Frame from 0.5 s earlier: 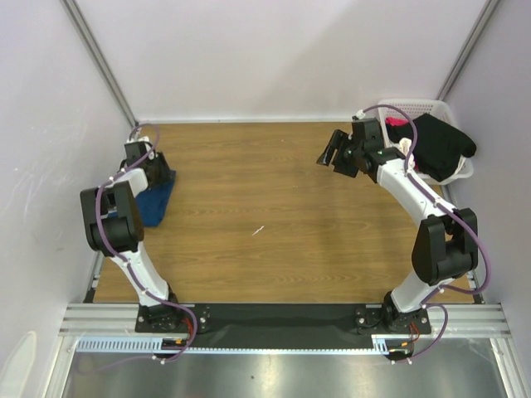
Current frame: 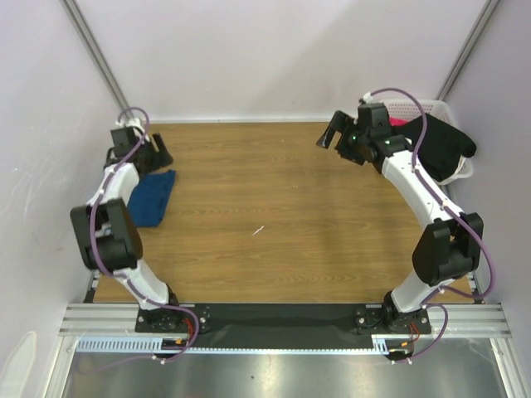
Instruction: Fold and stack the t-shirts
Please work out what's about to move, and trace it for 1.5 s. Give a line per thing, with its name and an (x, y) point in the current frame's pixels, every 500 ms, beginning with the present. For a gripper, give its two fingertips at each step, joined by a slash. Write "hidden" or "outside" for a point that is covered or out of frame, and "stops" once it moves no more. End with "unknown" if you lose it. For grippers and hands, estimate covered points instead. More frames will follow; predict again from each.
robot's left gripper: (152, 167)/(172, 159) (141, 122)/(171, 118) (159, 188)/(186, 183) (163, 192)/(188, 185)
robot's right gripper: (319, 143)/(342, 154) (350, 108)/(376, 121) (362, 172)/(386, 186) (357, 187)/(380, 201)

